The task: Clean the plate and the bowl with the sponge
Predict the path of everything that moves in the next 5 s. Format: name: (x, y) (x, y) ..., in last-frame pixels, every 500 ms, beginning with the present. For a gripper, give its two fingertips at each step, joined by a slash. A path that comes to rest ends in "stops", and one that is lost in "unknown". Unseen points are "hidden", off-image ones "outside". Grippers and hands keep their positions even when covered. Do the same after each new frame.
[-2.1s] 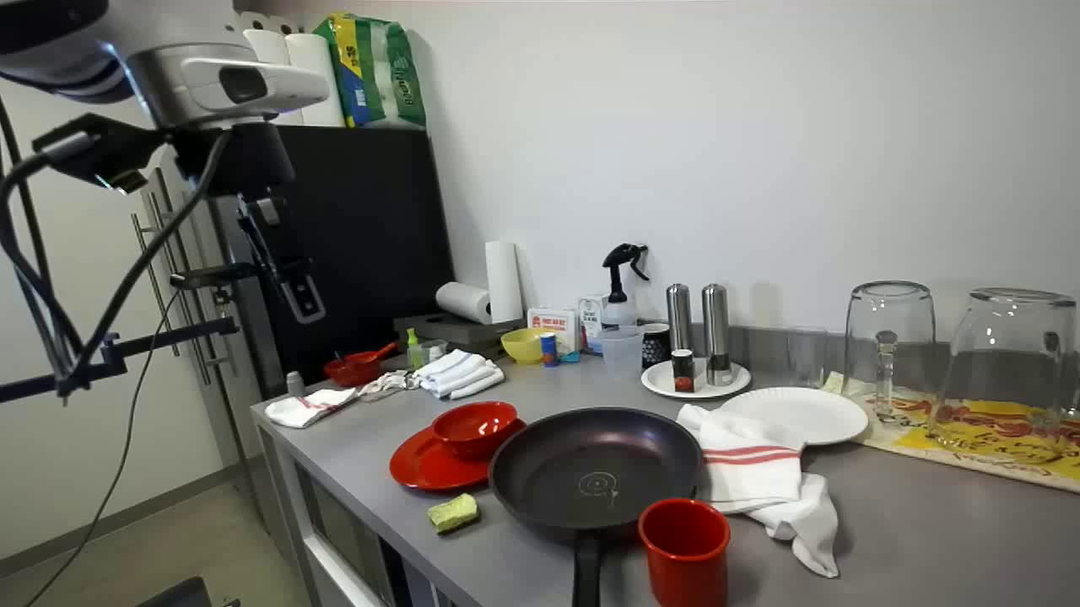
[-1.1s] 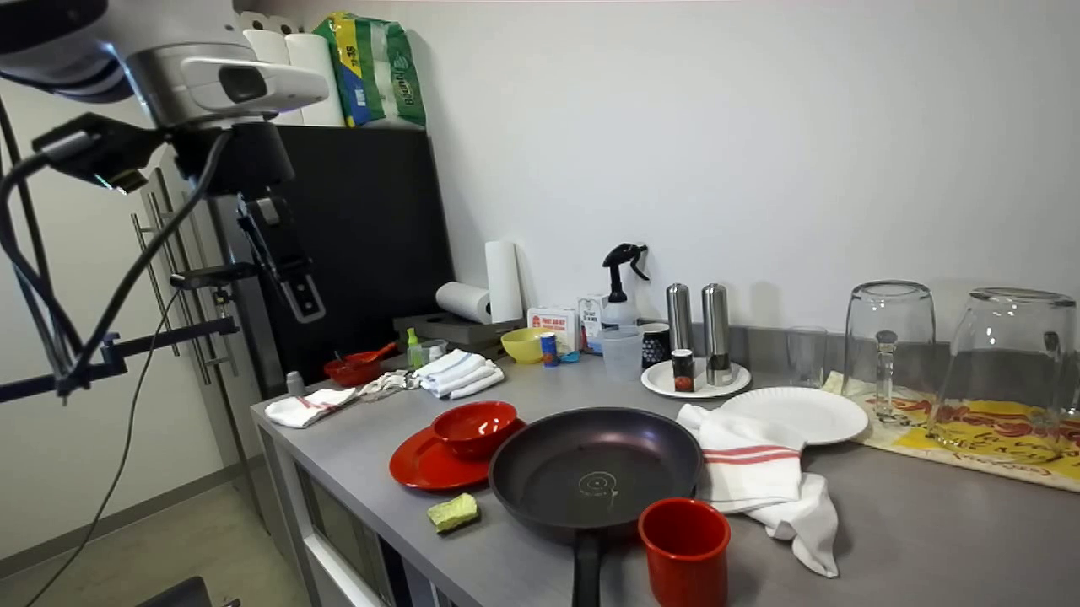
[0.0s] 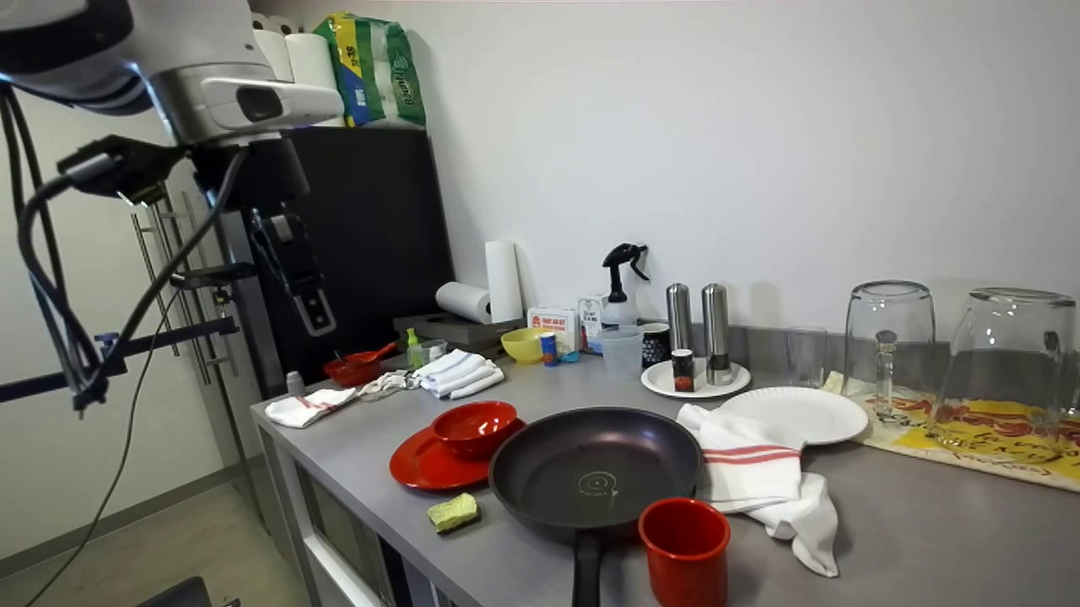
gripper: (327, 330)/(314, 314) (374, 391)/(365, 367) (371, 421)/(363, 399) (371, 453)/(368, 427) (409, 464)/(406, 437) (439, 481)/(437, 451) (445, 504)/(439, 473) (439, 517)/(430, 484) (426, 525)/(414, 493) (426, 523)/(413, 492) (443, 519)/(429, 490)

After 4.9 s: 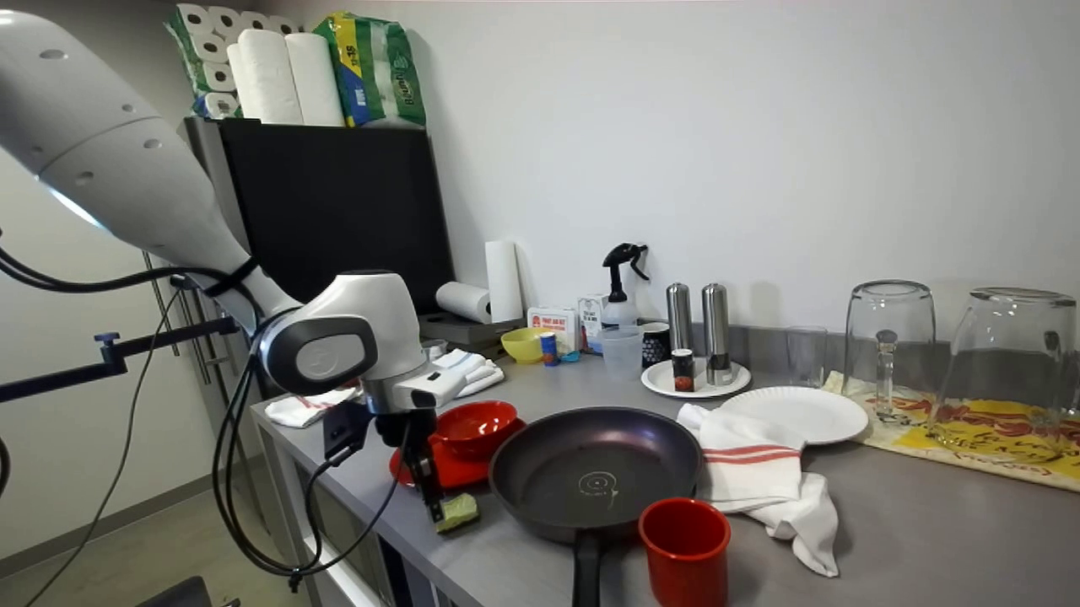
yellow-green sponge: (452, 514) (452, 514) (452, 514) (454, 514) (458, 493) (464, 462) (439, 413) (413, 399) (414, 407) (416, 421) (417, 440)
gripper: (440, 520)/(426, 491) (455, 521)/(440, 491) (457, 530)/(442, 499) (455, 529)/(446, 511) (458, 526)/(450, 510) (466, 478)/(457, 464) (441, 426)/(433, 415) (417, 409)/(407, 400) (415, 409)/(404, 400) (421, 430)/(410, 421) (421, 454)/(410, 444)

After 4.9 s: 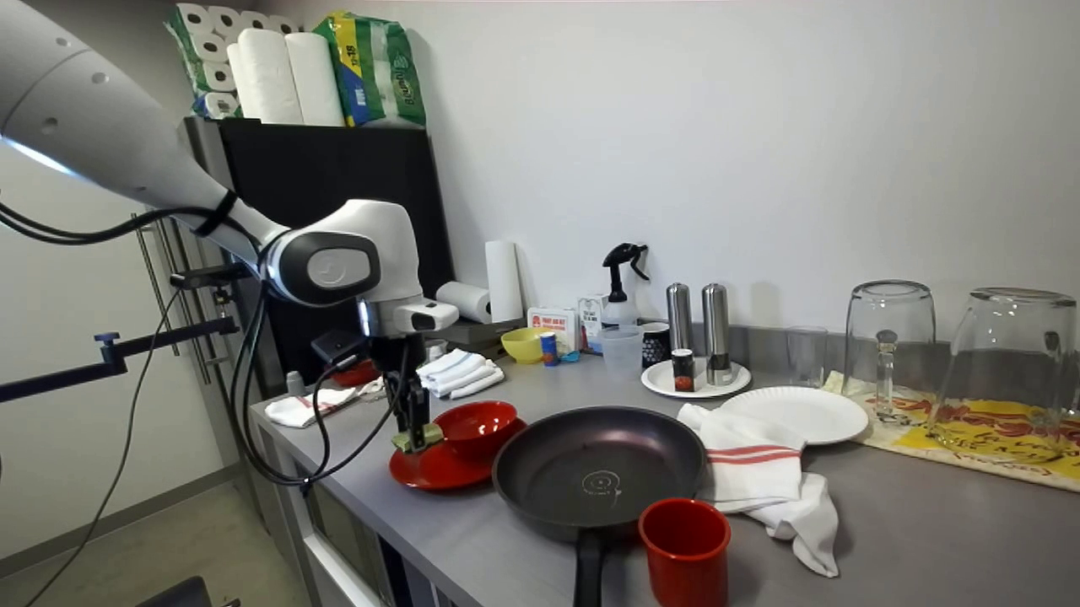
yellow-green sponge: (417, 438) (418, 445) (418, 452) (423, 455) (428, 460) (433, 468) (447, 467) (463, 464) (458, 462) (439, 462) (434, 461)
gripper: (421, 449)/(410, 438) (421, 463)/(410, 453) (421, 463)/(410, 453) (421, 464)/(410, 453) (432, 472)/(421, 462) (438, 481)/(426, 470) (453, 478)/(440, 469) (471, 474)/(456, 469) (465, 473)/(453, 466) (440, 473)/(431, 463) (423, 466)/(417, 453)

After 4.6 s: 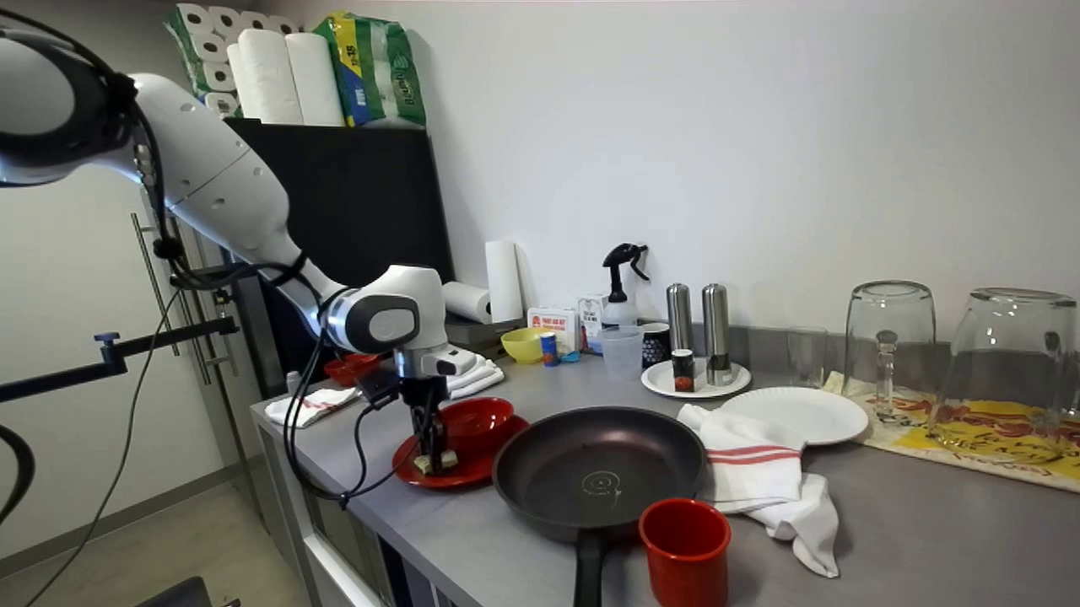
yellow-green sponge: (435, 462) (434, 461) (433, 460) (436, 458) (455, 457) (475, 456) (483, 456) (461, 457) (442, 457) (427, 455) (416, 454)
red bowl: (474, 427) (476, 427) (478, 428) (481, 427) (490, 422) (498, 417) (503, 415) (498, 421) (489, 425) (481, 427) (478, 428)
gripper: (438, 472)/(430, 462) (420, 463)/(414, 450) (422, 458)/(416, 444) (436, 472)/(429, 460) (473, 469)/(461, 462) (495, 463)/(481, 462) (497, 462)/(483, 462) (473, 466)/(460, 462) (447, 467)/(436, 460) (423, 466)/(412, 455) (420, 465)/(411, 454)

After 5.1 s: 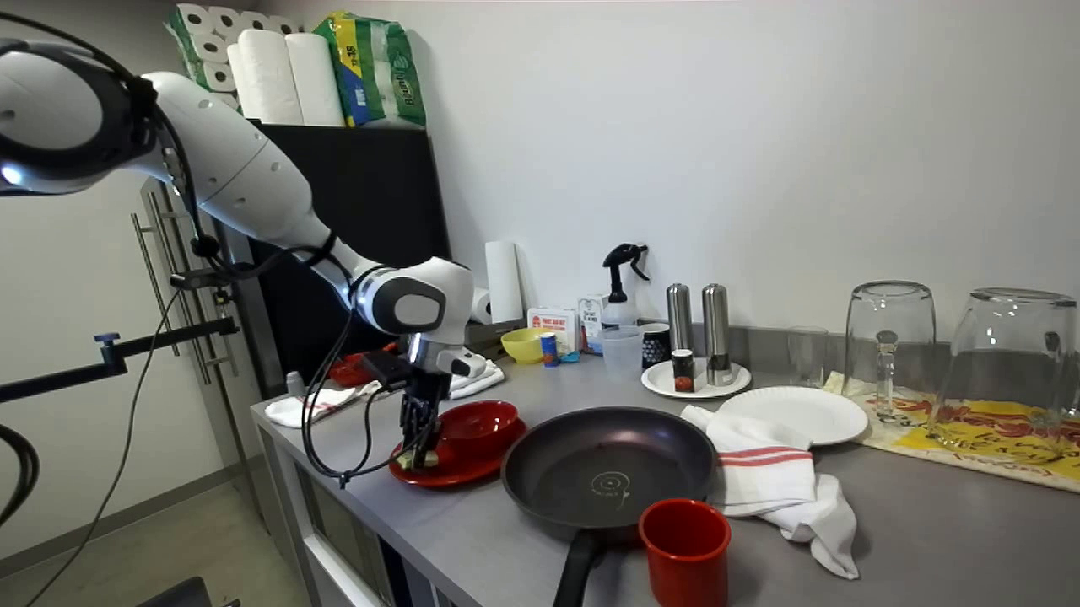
yellow-green sponge: (415, 457) (421, 465) (428, 473) (438, 478) (457, 474) (478, 467) (482, 468) (469, 471) (447, 471) (443, 473) (453, 476)
gripper: (418, 470)/(409, 458) (415, 478)/(406, 466) (423, 485)/(413, 474) (441, 490)/(428, 481) (464, 483)/(450, 476) (486, 475)/(473, 469) (491, 477)/(478, 472) (479, 480)/(466, 474) (447, 481)/(435, 473) (446, 481)/(434, 474) (454, 487)/(442, 479)

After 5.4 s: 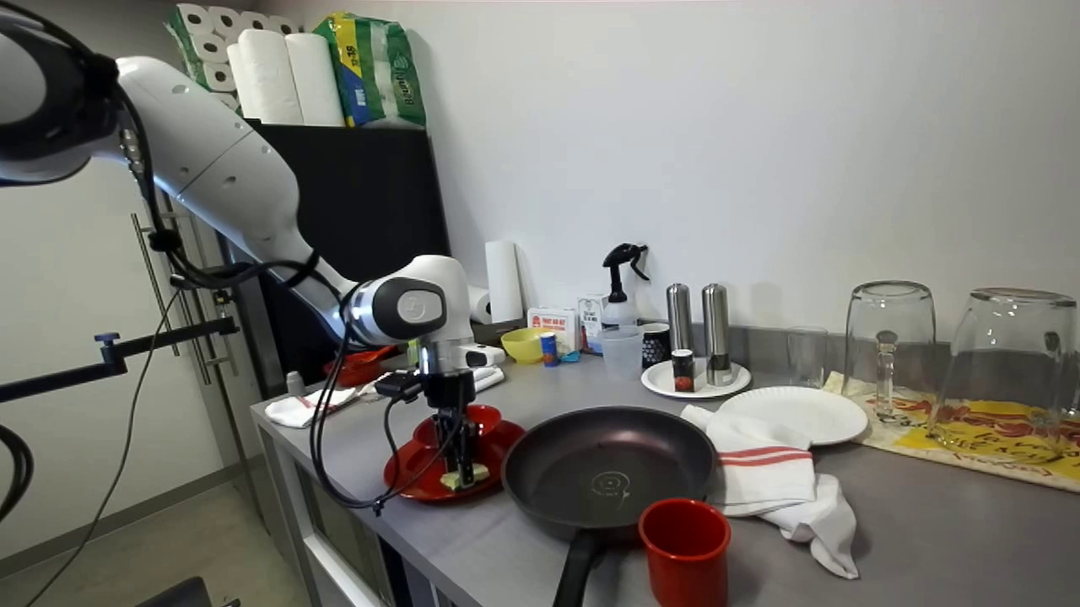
yellow-green sponge: (464, 477) (477, 474) (493, 469) (501, 464) (482, 468) (466, 474) (462, 475) (464, 471) (454, 476) (439, 483) (418, 488)
white towel with red stripes: (773, 484) (775, 484) (783, 484) (799, 485) stops
gripper: (469, 486)/(457, 480) (482, 483)/(470, 478) (499, 475)/(487, 473) (509, 470)/(497, 469) (489, 477)/(478, 473) (470, 482)/(459, 477) (467, 484)/(455, 479) (472, 478)/(459, 473) (461, 484)/(448, 478) (446, 490)/(434, 483) (422, 498)/(411, 489)

